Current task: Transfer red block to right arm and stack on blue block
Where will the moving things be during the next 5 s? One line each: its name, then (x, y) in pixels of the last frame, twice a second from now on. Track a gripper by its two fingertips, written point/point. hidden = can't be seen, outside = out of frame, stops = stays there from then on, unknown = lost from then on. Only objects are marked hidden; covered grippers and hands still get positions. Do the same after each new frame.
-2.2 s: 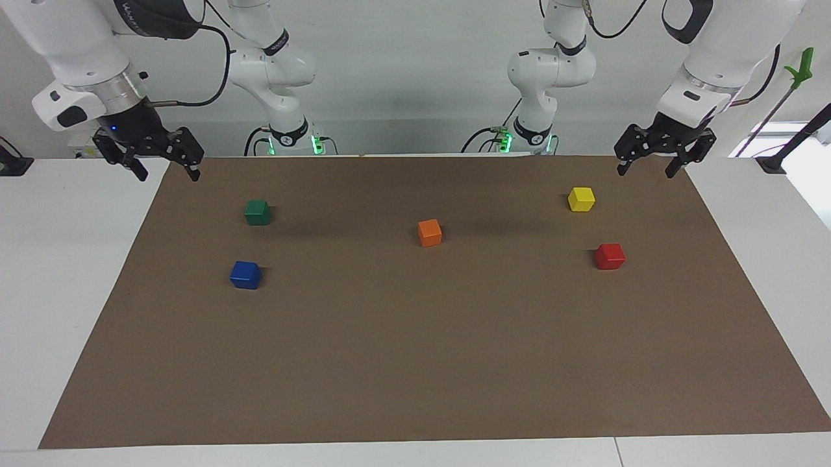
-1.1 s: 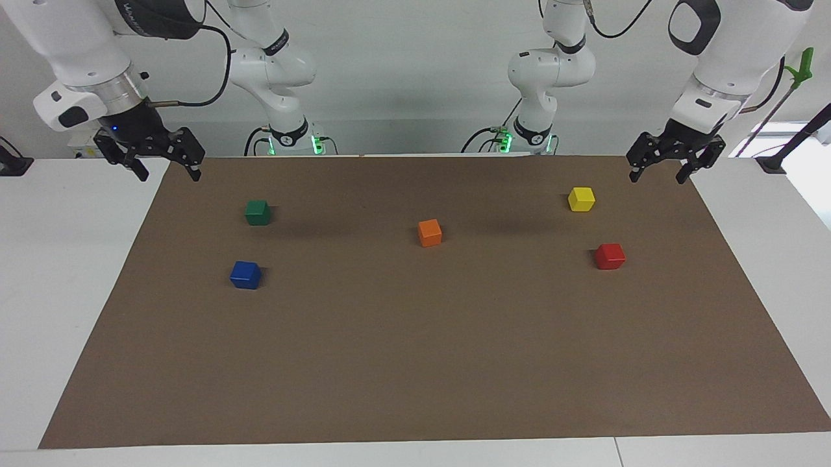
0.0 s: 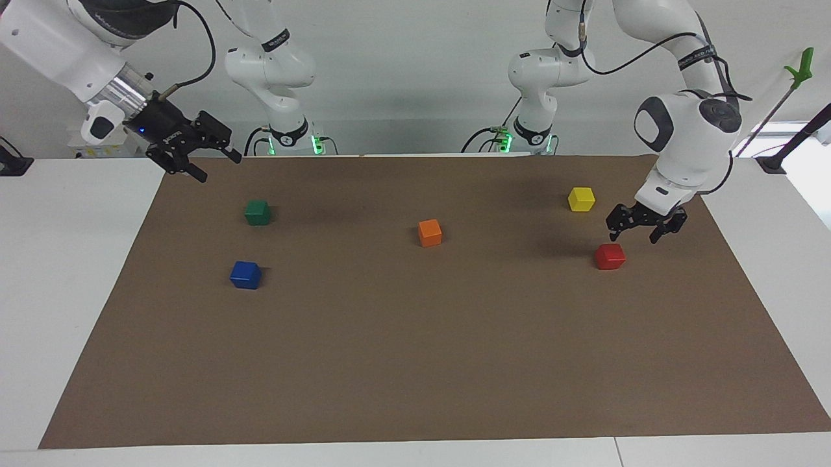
red block: (610, 257) (610, 257) (610, 257) (610, 257) (610, 257) (614, 258) (596, 239) (576, 218) (530, 197) (503, 175) (481, 158)
robot's left gripper: (614, 240)/(652, 242) (611, 255)/(646, 256) (600, 254)/(634, 252) (598, 255)/(631, 253) (599, 256)/(628, 254) (606, 258)/(625, 257) (622, 238)/(640, 233) (584, 221)/(590, 207) (535, 203)/(531, 184) (516, 182)/(509, 161) (494, 168)/(490, 147)
robot's right gripper: (208, 178)/(240, 160) (246, 171)/(265, 144) (282, 178)/(288, 145) (309, 173)/(300, 138) (332, 165)/(314, 131) (365, 164)/(337, 136) (393, 150)/(358, 125) (405, 145)/(370, 119) (413, 160)/(383, 133) (427, 168)/(400, 140) (450, 176)/(425, 146)

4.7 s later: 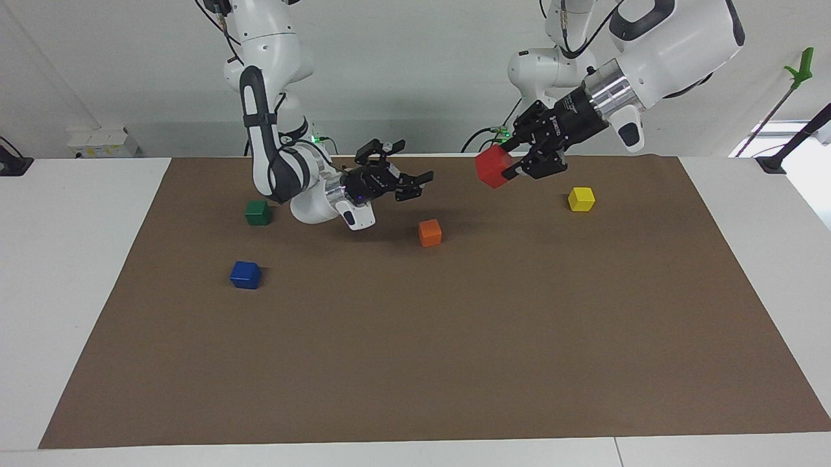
red block: (493, 166) (473, 153) (459, 146) (456, 145) (456, 147) (458, 148) (461, 147) (437, 159) (384, 155) (344, 150) (310, 144)
robot's left gripper: (506, 175)/(500, 154) (484, 163)/(482, 142) (468, 156)/(467, 135) (465, 154)/(464, 134) (464, 156)/(464, 135) (467, 157)/(466, 136) (463, 158)/(462, 123) (467, 160)/(465, 125) (476, 166)/(474, 132) (519, 195)/(520, 167) (565, 211)/(580, 192)
robot's right gripper: (432, 173)/(405, 144) (454, 177)/(429, 145) (464, 176)/(438, 143) (474, 174)/(449, 141) (474, 170)/(453, 144) (473, 163)/(457, 144) (476, 162)/(461, 143) (458, 174)/(443, 156) (396, 174)/(385, 153) (353, 169)/(349, 148) (315, 163)/(321, 143)

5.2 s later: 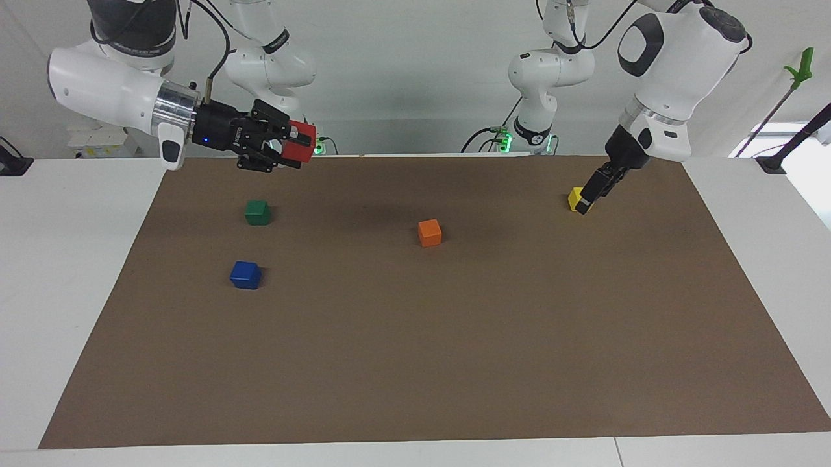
red block: (299, 141) (243, 141) (200, 153) (196, 179) (215, 216) (226, 240) (230, 260) (232, 266) stops
robot's left gripper: (582, 211)/(602, 195) (610, 206)/(642, 199) (621, 199)/(660, 195) (629, 188)/(670, 185) (633, 182)/(674, 179) (624, 182)/(665, 181) (624, 184)/(666, 182) (628, 189)/(670, 188) stops
robot's right gripper: (300, 163)/(309, 143) (239, 159)/(258, 145) (185, 165)/(212, 159) (183, 191)/(211, 190) (204, 229)/(230, 228) (218, 252)/(243, 251) (220, 273)/(244, 271) (220, 277)/(243, 275) (222, 278)/(246, 275) (224, 279)/(247, 276) (219, 277)/(255, 274)

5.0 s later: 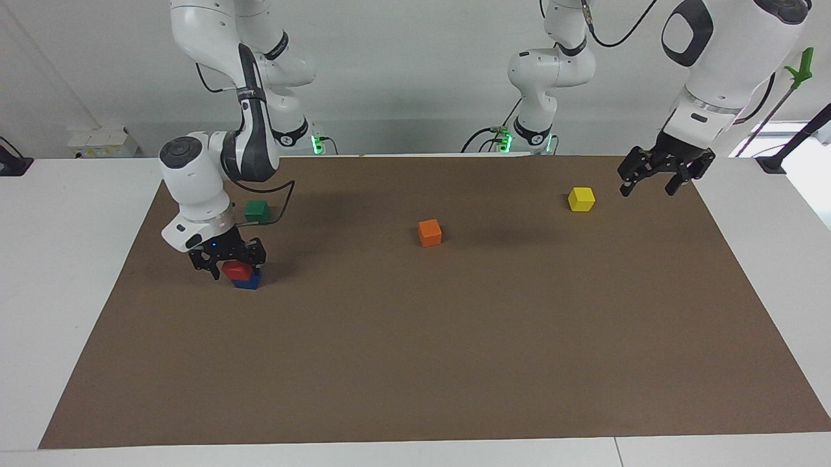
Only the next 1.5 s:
robot's right gripper: (220, 277)/(254, 274) (210, 274)/(250, 270) (171, 227)/(219, 222) (155, 178)/(204, 174)

